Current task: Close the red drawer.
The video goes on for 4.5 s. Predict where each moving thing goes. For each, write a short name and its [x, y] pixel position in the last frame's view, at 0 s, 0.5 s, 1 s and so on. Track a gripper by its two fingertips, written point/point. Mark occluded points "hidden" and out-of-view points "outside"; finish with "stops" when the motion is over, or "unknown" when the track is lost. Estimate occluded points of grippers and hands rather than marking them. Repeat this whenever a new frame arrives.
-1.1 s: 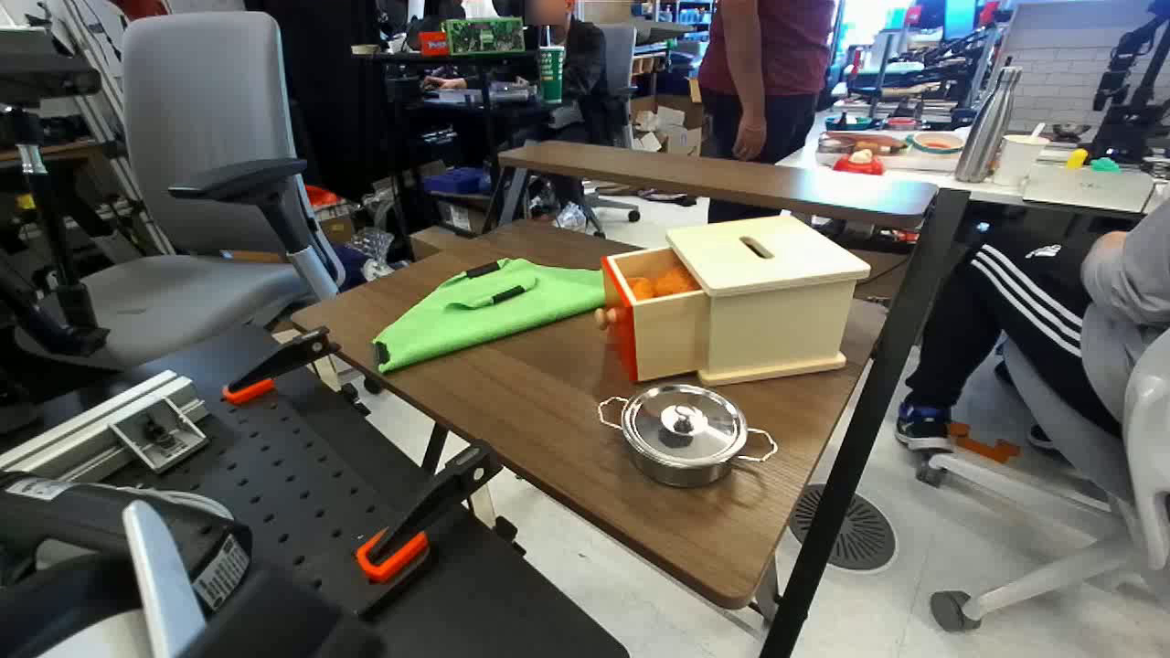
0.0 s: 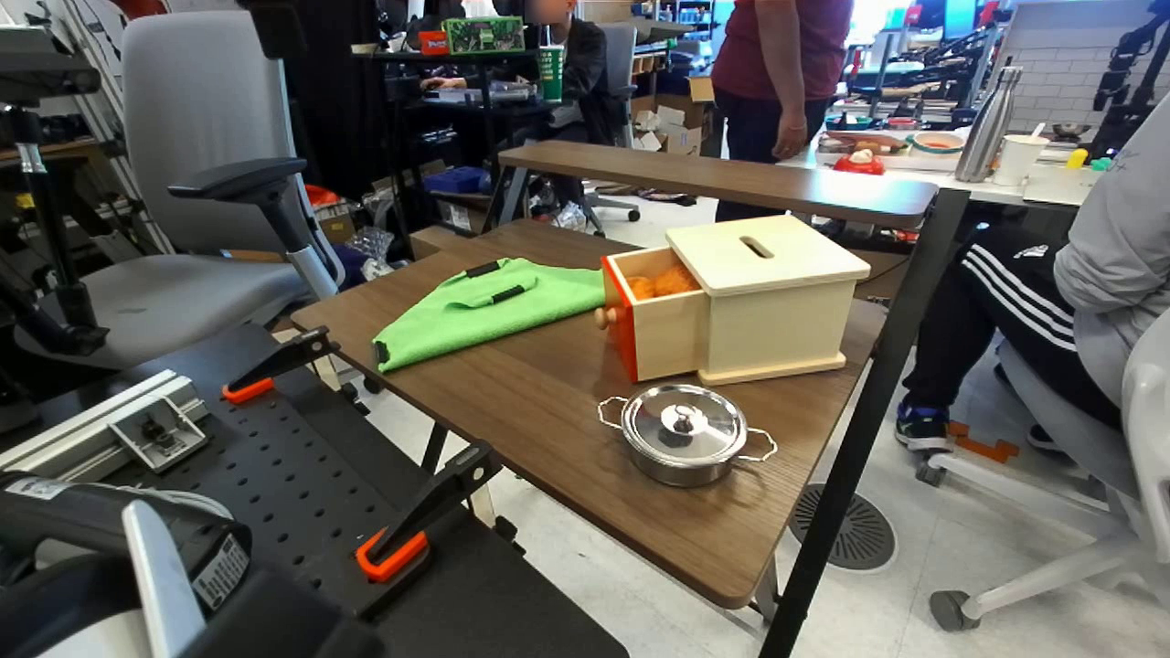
red-fronted wooden drawer: [658, 314] [658, 314] [658, 314] [658, 314] [658, 314] [658, 314] [661, 314] [672, 313] [706, 309] [726, 305]
black robot gripper: [289, 57]/[292, 51] [381, 149]/[384, 143] [474, 242]/[476, 235] [530, 274]/[529, 267] [570, 297]/[568, 289] [595, 315]/[593, 304] [611, 318]/[607, 308] [628, 315]/[626, 306] [662, 311]/[658, 302] [681, 306]/[677, 296]

